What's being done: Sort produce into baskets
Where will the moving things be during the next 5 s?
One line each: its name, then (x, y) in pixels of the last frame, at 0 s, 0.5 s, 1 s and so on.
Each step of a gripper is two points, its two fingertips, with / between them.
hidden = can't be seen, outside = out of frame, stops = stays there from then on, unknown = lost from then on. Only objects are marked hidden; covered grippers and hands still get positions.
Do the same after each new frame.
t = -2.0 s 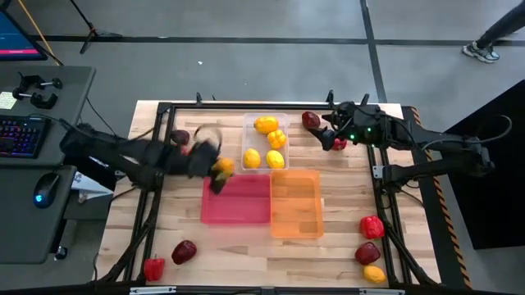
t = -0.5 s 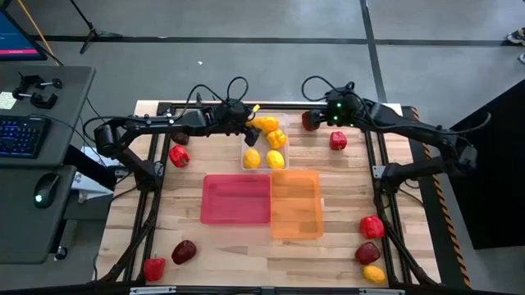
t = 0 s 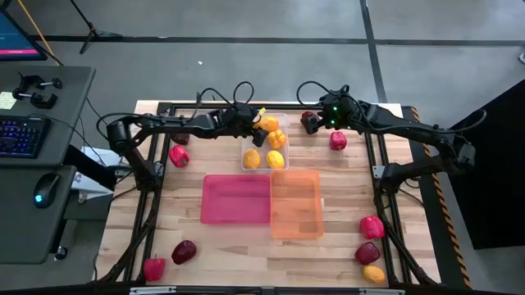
yellow bell pepper: (276, 138) (276, 138) (276, 138) (276, 138) (275, 139) (272, 129) (304, 176) (295, 192) (286, 207) stops
robot's left gripper: (260, 126)/(268, 132) (260, 123)/(271, 132) (240, 109)/(253, 120) (220, 94)/(234, 103) (219, 92)/(233, 100) (215, 73)/(228, 79) (213, 73)/(226, 78) (213, 72)/(226, 77) (213, 72)/(226, 77) (215, 76)/(227, 79) (216, 82)/(229, 86)
robot's right gripper: (301, 120)/(316, 114) (300, 117)/(316, 113) (279, 123)/(293, 119) (267, 142)/(280, 130) (269, 145)/(281, 132) (268, 132)/(277, 122) (303, 184)/(307, 173) (304, 200)/(313, 193) (297, 184)/(308, 174) (326, 133)/(345, 126) (333, 136)/(351, 137)

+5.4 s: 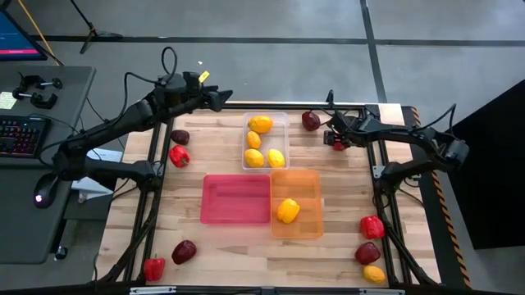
red bell pepper: (338, 141) (325, 157) (311, 173) (302, 184) (296, 190) stops
red bell pepper: (179, 156) (179, 156) (179, 156) (179, 156) (179, 156) (179, 156) (179, 156) (183, 154) (191, 150) (228, 164) (283, 188)
robot's left gripper: (218, 87)/(231, 91) (230, 92)/(241, 99) (248, 121)/(256, 134) (243, 135)/(248, 151) (233, 150)/(233, 170) (196, 141)/(211, 154) (170, 151)/(187, 160) (170, 150)/(187, 159) (175, 152)/(188, 161) (230, 137)/(240, 143) (280, 181)/(287, 191)
robot's right gripper: (331, 140)/(349, 141) (329, 143)/(340, 143) (307, 170)/(312, 164) (300, 187)/(309, 183) (289, 193)/(303, 187) (296, 181)/(309, 170) (294, 174)/(308, 164) (292, 169)/(306, 160) (293, 170)/(306, 160) (292, 166)/(306, 155) (304, 159)/(316, 147)

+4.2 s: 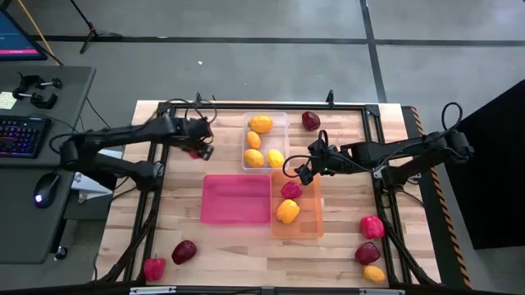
yellow bell pepper: (288, 211) (288, 211) (288, 211) (288, 212) (289, 218) (290, 223) stops
red bell pepper: (291, 190) (292, 190) (292, 190) (293, 190) (298, 187) (304, 184) stops
red bell pepper: (194, 149) (250, 174) (284, 187) (286, 187) (285, 192) stops
red bell pepper: (372, 227) (372, 227) (372, 227) (372, 227) (372, 227) (371, 226) (370, 223) (368, 220) (355, 202) (342, 204) (342, 204)
robot's left gripper: (190, 142)/(203, 149) (253, 157)/(262, 164) (284, 187)/(291, 198) (283, 176)/(292, 187) (290, 169)/(295, 183) (259, 142)/(267, 161) (250, 139)/(260, 157) (251, 156)/(258, 174) (249, 152)/(254, 171) (236, 135)/(242, 153) (233, 132)/(239, 148)
robot's right gripper: (295, 170)/(309, 160) (295, 161)/(309, 149) (306, 160)/(319, 148) (306, 160)/(319, 148) (315, 157)/(325, 146) (323, 213)/(329, 202) (362, 228)/(383, 224) (363, 229)/(385, 222) (363, 227)/(384, 221) (349, 218)/(367, 210) (336, 197)/(356, 195)

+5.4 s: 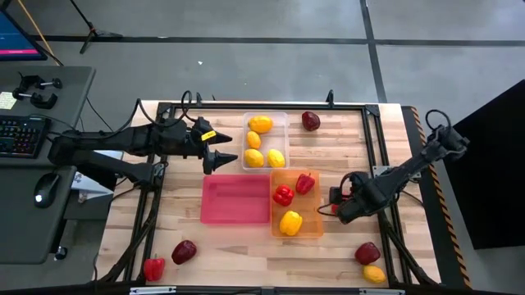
red bell pepper: (341, 206) hidden hidden (323, 181) (316, 191) (309, 201) (305, 207) stops
robot's left gripper: (232, 139)/(237, 156) (231, 142)/(236, 159) (232, 142)/(236, 159) (231, 137)/(230, 156) (232, 139)/(231, 156) (230, 145)/(230, 162) (231, 159)/(230, 174) (169, 223)/(181, 240) (145, 254)/(157, 273) (144, 270)/(147, 277) (150, 272)/(150, 272)
robot's right gripper: (338, 197)/(359, 200) (336, 202)/(357, 205) (336, 202)/(354, 204) (312, 183)/(327, 179) (296, 200)/(308, 191) (294, 200)/(309, 189) (298, 183)/(312, 173) (300, 180)/(313, 167) (299, 175)/(313, 162) stops

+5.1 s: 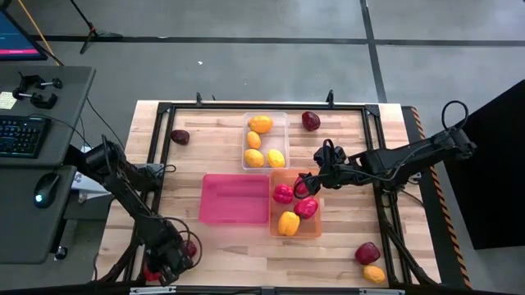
red bell pepper: (153, 270) (165, 252) hidden hidden hidden hidden hidden hidden hidden (230, 176) (284, 195)
robot's left gripper: (151, 272)/(151, 272) (163, 253)/(163, 253) (179, 220)/(179, 220) (179, 212)/(179, 212) (176, 212)/(185, 215) (174, 210)/(187, 212) (176, 214)/(190, 216) (175, 212)/(190, 213) (181, 198)/(194, 201) (233, 167)/(241, 178) (289, 188)/(289, 204)
robot's right gripper: (299, 174)/(313, 160) (300, 174)/(313, 160) (300, 173)/(314, 159) (300, 171)/(314, 158) (300, 170)/(314, 158) (302, 170)/(316, 157) (302, 170)/(317, 157) (302, 169)/(317, 156) (303, 169)/(317, 155) (306, 167)/(319, 157) (301, 181)/(315, 175)

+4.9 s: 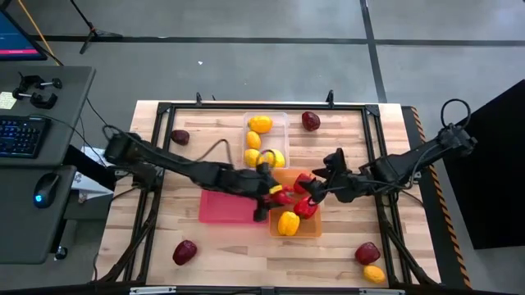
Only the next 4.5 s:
red bell pepper: (281, 196) (298, 191) (298, 192) (298, 193) (297, 194) (295, 192) (299, 191) stops
robot's left gripper: (284, 187)/(284, 203) (301, 181)/(301, 196) (297, 181)/(297, 196) (293, 185)/(292, 201) (292, 184)/(292, 199) (289, 181)/(291, 198) (286, 179)/(287, 202) (256, 167)/(258, 191) (229, 160)/(237, 179) (229, 156)/(238, 175)
robot's right gripper: (299, 181)/(312, 172) (302, 186)/(318, 185) (289, 191)/(305, 190) (290, 189)/(306, 189) (291, 190)/(308, 189) (290, 187)/(306, 186) (299, 179)/(314, 178) (304, 192)/(319, 185) (343, 241)/(359, 230) (374, 269)/(373, 246)

